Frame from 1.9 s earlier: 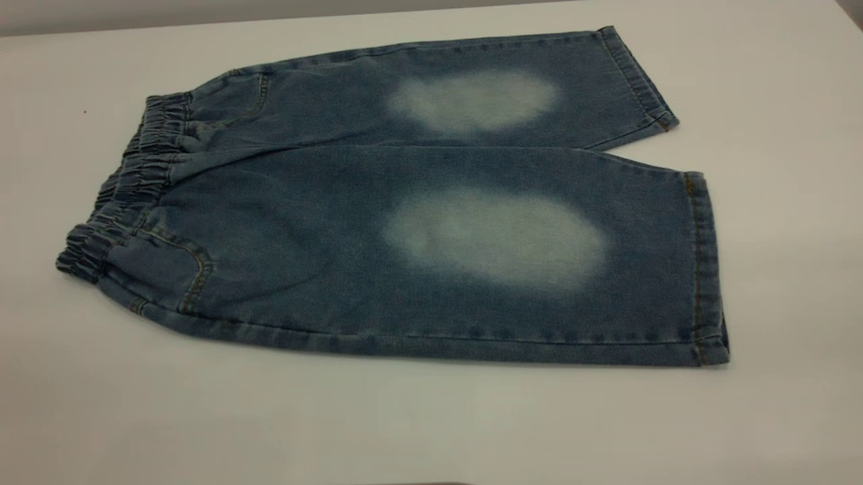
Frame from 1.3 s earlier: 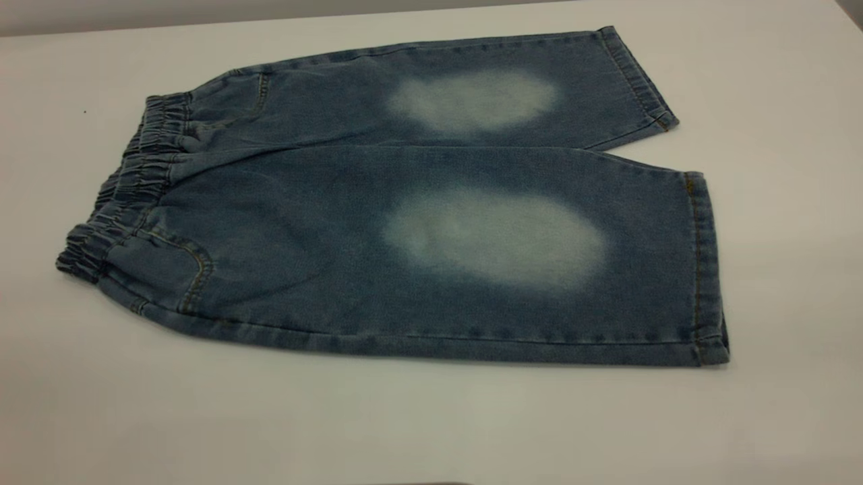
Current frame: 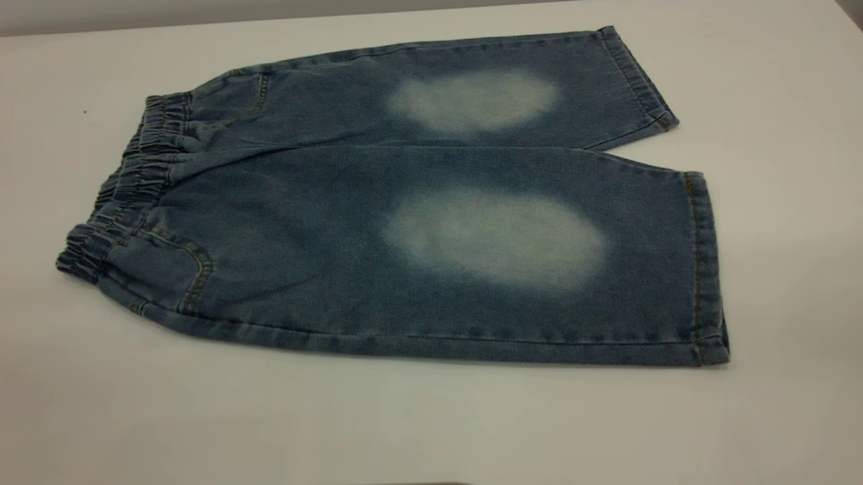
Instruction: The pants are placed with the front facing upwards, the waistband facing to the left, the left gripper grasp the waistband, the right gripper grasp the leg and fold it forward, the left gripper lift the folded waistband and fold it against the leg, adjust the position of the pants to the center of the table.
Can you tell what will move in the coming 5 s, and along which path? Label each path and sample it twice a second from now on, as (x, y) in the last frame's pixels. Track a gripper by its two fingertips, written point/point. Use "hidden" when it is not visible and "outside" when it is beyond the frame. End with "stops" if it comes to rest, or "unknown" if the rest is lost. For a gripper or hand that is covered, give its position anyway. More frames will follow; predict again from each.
left gripper: outside outside outside outside (66, 222)/(9, 244) (104, 258)/(30, 277) (110, 257)/(45, 273) (108, 256)/(67, 269) (92, 235)/(73, 243) stops

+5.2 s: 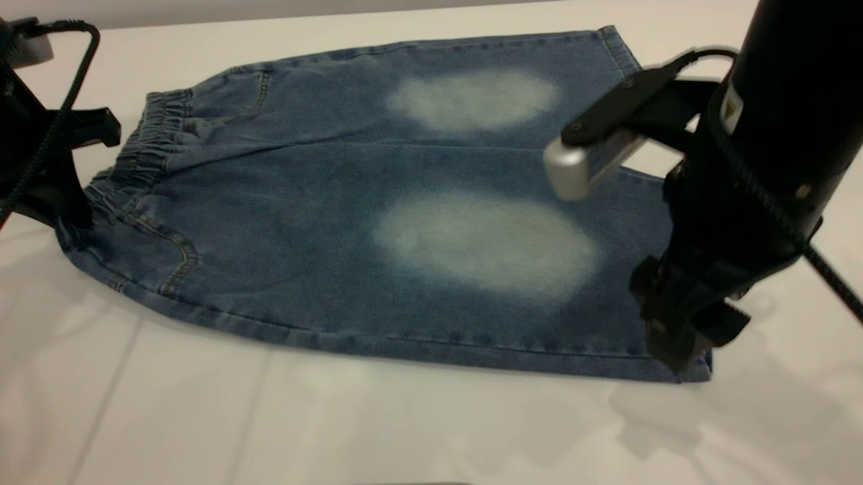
blue denim pants: (407, 202) (407, 202) (407, 202) (404, 194) (391, 171) (392, 130) (384, 108) (374, 92) (368, 80) (360, 77) (356, 79)
left gripper: (88, 230)/(74, 237) (88, 230)/(74, 237) (88, 230)/(74, 237) (87, 222)/(73, 228) (82, 172)/(68, 178) (114, 87)/(102, 94) (141, 21)/(129, 24) (150, 2)/(137, 5) (155, 6)/(142, 13) (147, 11)/(133, 18) (123, 10)/(99, 19)
right gripper: (667, 369)/(696, 321) (657, 396)/(679, 348) (655, 374)/(667, 356) (637, 331)/(648, 321) (607, 201)/(618, 193) (612, 64)/(623, 59) (600, 43)/(611, 38) (584, 27)/(595, 22) (577, 5)/(589, 1) (553, 10)/(565, 6) (546, 24)/(573, 18)

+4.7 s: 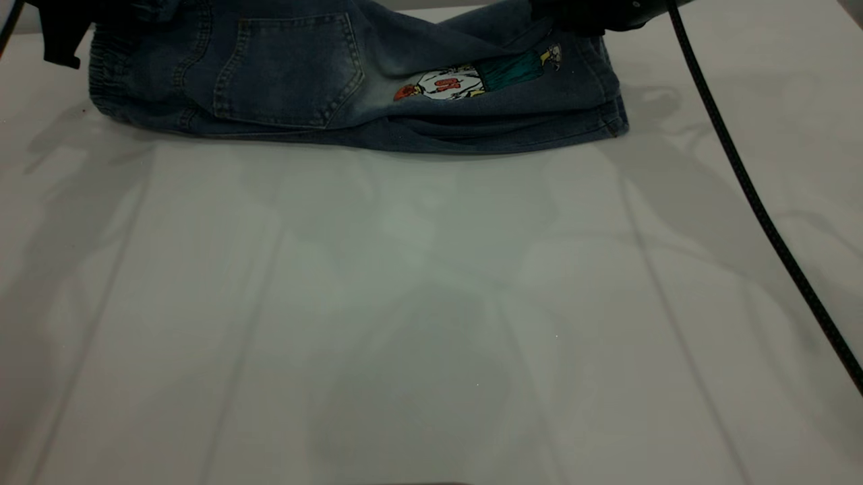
blue denim pants: (356, 75) (356, 82) (356, 86) (356, 86) (356, 86) (356, 86) (356, 86) (356, 86) (359, 86) (363, 86) (384, 80)
left gripper: (143, 13)/(129, 20) (108, 7)/(74, 17) (81, 3)/(32, 15) outside outside outside (119, 40)/(70, 42) (134, 65)/(88, 71) (148, 79)/(111, 88) (150, 77)/(137, 83) (155, 19)/(143, 21)
right gripper: (542, 12)/(554, 8) (550, 33)/(588, 25) (557, 44)/(617, 33) (564, 28)/(631, 16) (542, 25)/(612, 12) (504, 30)/(573, 15) (469, 35)/(537, 19) (470, 38)/(538, 21) (466, 30)/(534, 12) (444, 9)/(509, 0) (443, 96)/(479, 86)

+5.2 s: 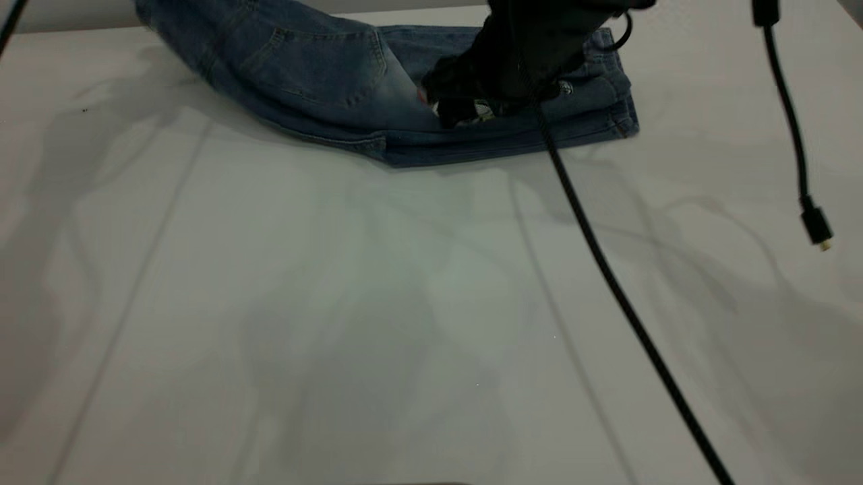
blue denim pants: (391, 78) (420, 79) (438, 83) (460, 84) (476, 86) (480, 91) (480, 93) (471, 103) (440, 137) stops
left gripper: (156, 0)/(144, 0) outside outside outside outside outside (485, 46)/(475, 49) (479, 93)/(467, 95) (462, 106)/(450, 109) (457, 11)/(449, 13) outside
right gripper: (444, 125)/(469, 115) (410, 141)/(434, 132) outside outside outside outside outside outside outside outside outside

